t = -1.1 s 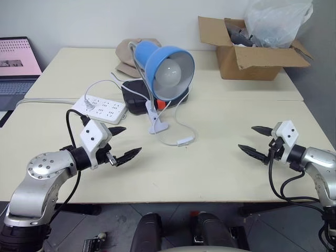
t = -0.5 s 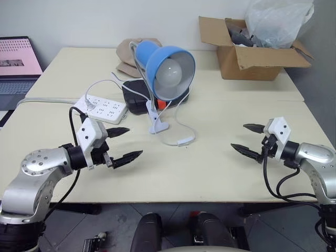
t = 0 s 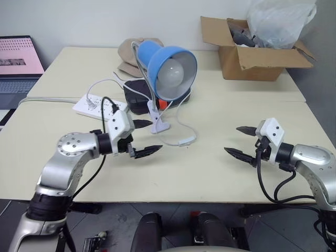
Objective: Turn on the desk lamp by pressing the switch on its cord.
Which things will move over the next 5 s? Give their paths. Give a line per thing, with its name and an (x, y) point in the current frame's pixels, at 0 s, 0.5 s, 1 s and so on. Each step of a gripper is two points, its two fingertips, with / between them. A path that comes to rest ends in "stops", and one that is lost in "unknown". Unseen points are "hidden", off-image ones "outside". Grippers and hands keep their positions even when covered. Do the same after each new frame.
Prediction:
white inline cord switch: (186, 141) (186, 141) (186, 141) (187, 142) (192, 141) (193, 143) (193, 145) (193, 145) (193, 144) (196, 138) (196, 137)
left gripper: (153, 123)/(163, 145) (176, 132)/(181, 152) (182, 137)/(186, 152) (183, 141)/(185, 146) (187, 139)/(189, 145) (189, 141)/(191, 148) (189, 142)/(191, 150) (189, 143)/(191, 150) (189, 142)/(191, 149) (192, 137)/(194, 142) (187, 130)/(190, 144)
right gripper: (236, 129)/(224, 148) (234, 138)/(222, 157) (235, 139)/(222, 159) (236, 136)/(223, 156) (206, 129)/(199, 156) (195, 134)/(193, 160) (194, 139)/(192, 154) (192, 142)/(192, 151) (197, 133)/(196, 153) (217, 130)/(210, 155) (228, 131)/(218, 155)

